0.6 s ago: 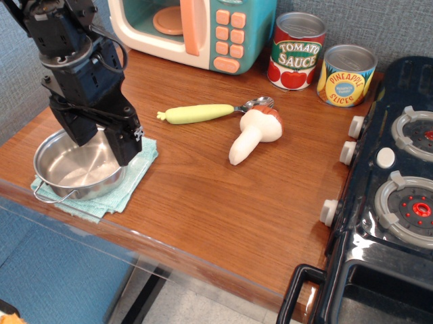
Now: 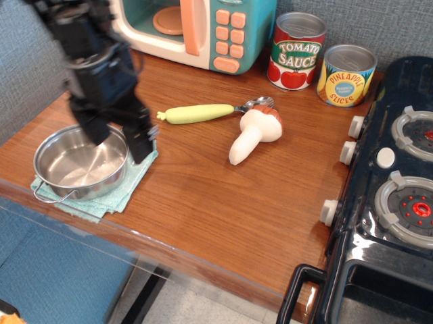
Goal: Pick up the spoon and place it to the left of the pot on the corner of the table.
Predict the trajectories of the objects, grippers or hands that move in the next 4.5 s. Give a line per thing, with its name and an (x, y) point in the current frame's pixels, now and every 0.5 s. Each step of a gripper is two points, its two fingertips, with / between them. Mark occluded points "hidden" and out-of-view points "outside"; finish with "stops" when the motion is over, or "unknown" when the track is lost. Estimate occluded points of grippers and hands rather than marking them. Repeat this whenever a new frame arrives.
spoon with yellow-green handle: (214, 111) (214, 111) (213, 110) (212, 108) (208, 99) (127, 82) (72, 88) (60, 100) (55, 111) (56, 113)
black robot gripper: (98, 142)/(140, 161) (130, 132)/(165, 149) (163, 122)/(189, 137) (188, 112)/(208, 125) (186, 103)/(206, 115) (109, 87)/(129, 97) (53, 99)/(73, 107) (40, 107)/(60, 117) (32, 110)/(57, 120) (24, 97)/(61, 108)

